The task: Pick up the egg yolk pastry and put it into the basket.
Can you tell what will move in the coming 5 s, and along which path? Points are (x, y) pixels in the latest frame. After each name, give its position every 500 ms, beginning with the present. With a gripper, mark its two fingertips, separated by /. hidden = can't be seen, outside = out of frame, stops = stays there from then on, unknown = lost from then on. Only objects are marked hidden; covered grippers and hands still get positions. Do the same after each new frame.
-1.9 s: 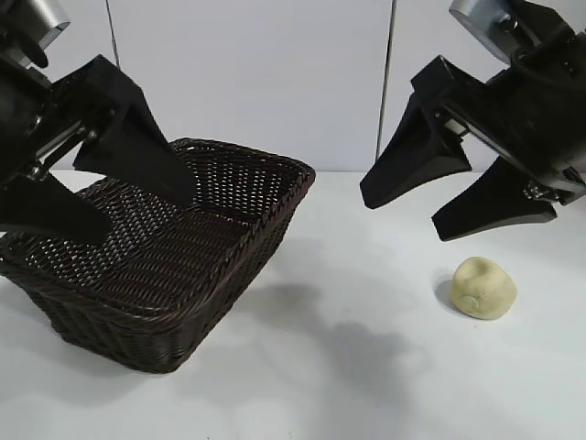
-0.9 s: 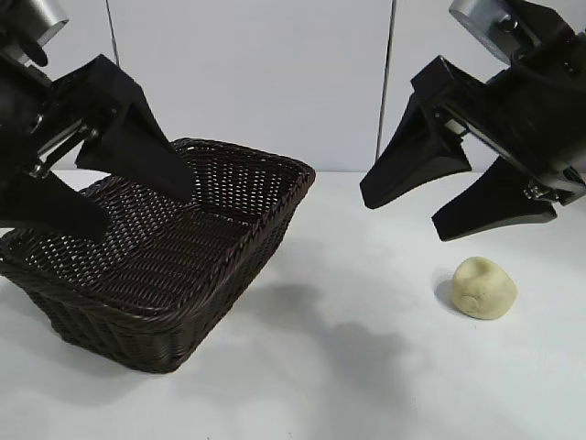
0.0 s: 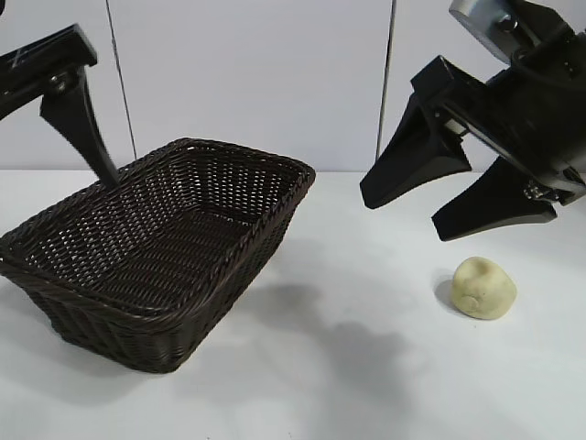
dark wicker basket: (157, 252) (157, 252) (157, 252) (157, 252) (157, 252) (192, 245) (196, 222) (220, 219) (229, 216) (224, 226) (224, 222)
left gripper: (114, 183)/(0, 211) (92, 179)/(0, 204) (88, 202)/(0, 243) (93, 252)/(34, 290) (98, 303)/(69, 337) (93, 286)/(76, 309) (81, 251)/(67, 265) (93, 237)/(75, 244) (100, 221)/(82, 226) (95, 225)/(78, 229) (96, 222)/(79, 226)

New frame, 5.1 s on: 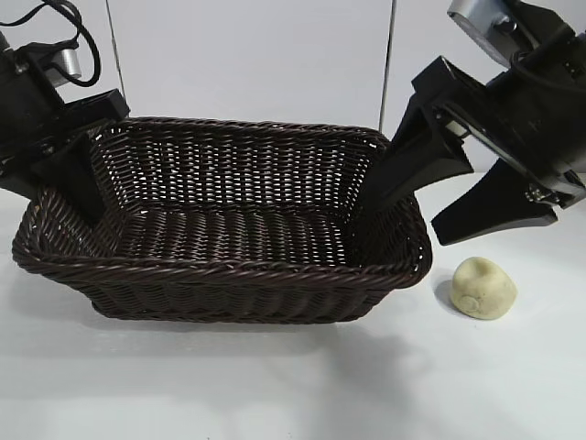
dark wicker basket: (224, 220) (233, 245) (231, 259) (231, 266) stops
left gripper: (96, 221)/(80, 225) (110, 244)/(93, 248) (111, 257)/(93, 259) (135, 213)/(58, 236) (65, 162)/(0, 174) outside outside outside outside outside outside

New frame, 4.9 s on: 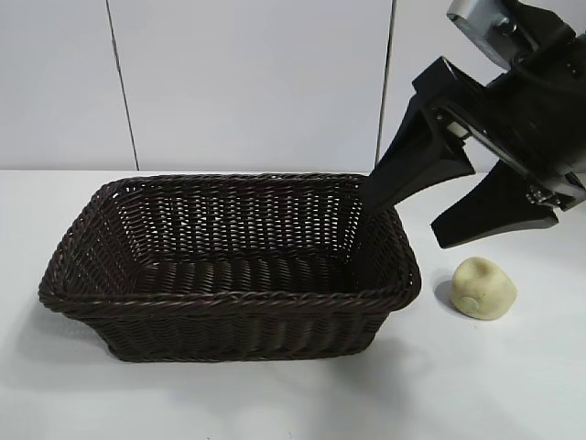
pale yellow egg yolk pastry: (483, 288) (483, 288) (483, 288) (483, 288) (483, 288) (483, 288) (482, 287) (481, 286) (485, 214) (477, 145) (300, 127)
right gripper: (364, 204)/(437, 237) (364, 202)/(437, 235) (365, 169)/(438, 206) (412, 157)/(490, 171) (476, 157)/(556, 171) (477, 182)/(554, 199) (476, 217)/(532, 229) (480, 253)/(511, 257) (486, 199)/(505, 198) (477, 128)/(498, 127) (303, 111)/(323, 110)

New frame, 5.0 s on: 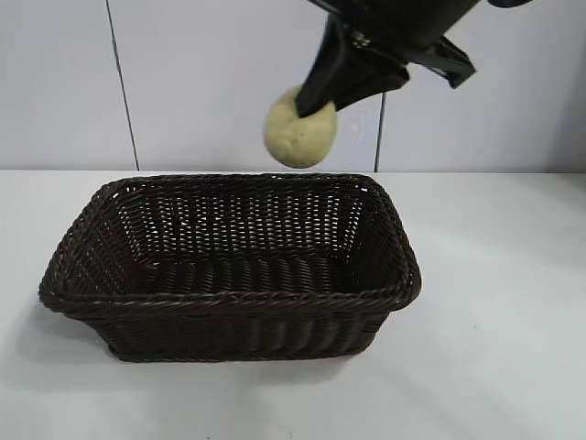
pale yellow egg yolk pastry: (300, 127) (272, 185) (247, 241) (255, 270) (257, 279) stops
right gripper: (303, 111)/(323, 110) (275, 171)/(293, 169) (247, 227)/(267, 224) (221, 234)/(283, 242) (193, 173)/(273, 186) (310, 158)/(388, 163) (473, 164)/(550, 156) (509, 156)/(580, 150) outside outside outside

